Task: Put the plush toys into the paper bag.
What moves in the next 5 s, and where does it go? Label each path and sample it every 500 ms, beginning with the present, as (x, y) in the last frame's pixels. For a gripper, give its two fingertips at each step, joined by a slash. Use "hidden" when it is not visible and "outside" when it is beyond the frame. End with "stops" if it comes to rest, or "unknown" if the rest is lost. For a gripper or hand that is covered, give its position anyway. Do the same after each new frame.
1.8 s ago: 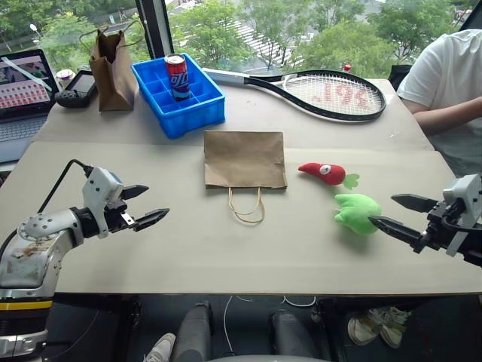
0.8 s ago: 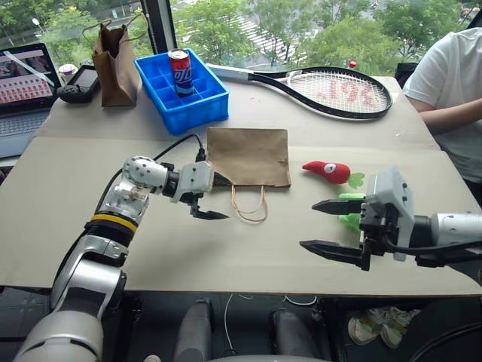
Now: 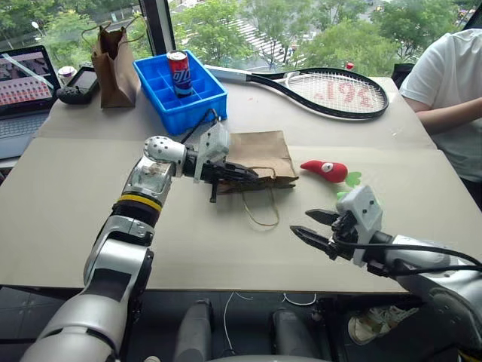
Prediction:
brown paper bag: (254, 162) (255, 171) (250, 176) (241, 174) (234, 173) (245, 179) (244, 177) (246, 180) (245, 188) (241, 187) (240, 193)
green plush toy: (359, 212) (359, 212) (359, 212) (359, 212) (359, 212) (359, 212) (357, 216) (297, 198) (252, 200) (258, 193) (252, 201)
left gripper: (258, 174)/(258, 178) (268, 163)/(268, 166) (264, 116)/(264, 119) (264, 115)/(264, 118) (264, 124)/(264, 127) (273, 141)/(273, 144) (281, 146)/(281, 149) (292, 143)/(292, 146) (309, 142)/(309, 145) (297, 146)/(297, 149) (305, 158)/(305, 161)
right gripper: (305, 213)/(289, 227) (270, 189)/(268, 192) (257, 198)/(255, 201) (256, 198)/(254, 201) (256, 185)/(254, 188) (374, 159)/(344, 166) (362, 221)/(358, 225) (305, 200)/(302, 204) (249, 195)/(247, 198) (286, 183)/(269, 196) (343, 158)/(327, 168)

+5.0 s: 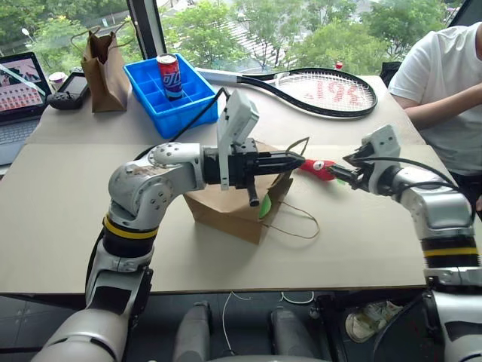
brown paper bag: (240, 193) (240, 191) (236, 189) (225, 188) (224, 188) (222, 188) (222, 188) (221, 185) (231, 180) (241, 175) (248, 180)
green plush toy: (252, 201) (252, 198) (252, 197) hidden hidden hidden hidden hidden hidden hidden (248, 189)
red chili plush toy: (322, 170) (334, 180) (340, 185) hidden hidden (247, 195) (247, 195) (248, 192) (243, 175) (238, 158) (244, 164)
left gripper: (305, 158)/(305, 161) (299, 148)/(299, 151) (297, 143)/(297, 146) (297, 142)/(297, 145) (291, 147)/(291, 150) (285, 151)/(285, 154) (283, 150)/(283, 153) (277, 145)/(277, 148) (255, 124)/(255, 127) (233, 103)/(233, 106) (191, 116)/(204, 133)
right gripper: (343, 158)/(327, 168) (340, 172)/(333, 179) (299, 181)/(297, 186) (224, 183)/(222, 189) (271, 191)/(263, 203) (303, 207)/(292, 219) (276, 222)/(274, 225) (285, 197)/(282, 198) (275, 156)/(274, 159) (266, 116)/(265, 119) (296, 146)/(287, 155)

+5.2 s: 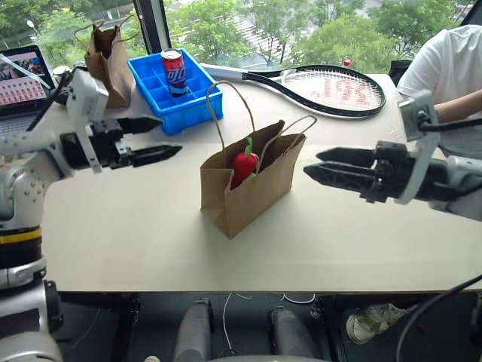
brown paper bag: (249, 179) (249, 179) (252, 181) (246, 179) (248, 177) (251, 172) (256, 176) (270, 189) (256, 200) (225, 222) (214, 220)
green plush toy: (248, 189) (248, 189) hidden hidden hidden hidden hidden hidden hidden (230, 232) hidden
red chili plush toy: (244, 164) (244, 164) (249, 164) (244, 162) (243, 159) (248, 155) (255, 155) (285, 181) (286, 181) (255, 207) (235, 206)
left gripper: (163, 121)/(182, 147) (198, 168)/(216, 192) (219, 176)/(238, 201) (229, 181)/(246, 210) (233, 180)/(252, 207) (239, 179)/(242, 188) (230, 174)/(230, 177) (247, 188)/(248, 192) (253, 149)/(254, 152) (222, 171)/(222, 174) (177, 161)/(177, 164)
right gripper: (316, 155)/(303, 169) (282, 195)/(279, 198) (261, 187)/(258, 189) (255, 185)/(252, 187) (247, 188)/(245, 190) (241, 191)/(240, 193) (291, 209)/(288, 211) (370, 225)/(368, 227) (379, 227)/(377, 229) (371, 222)/(368, 224) (350, 216)/(348, 218)

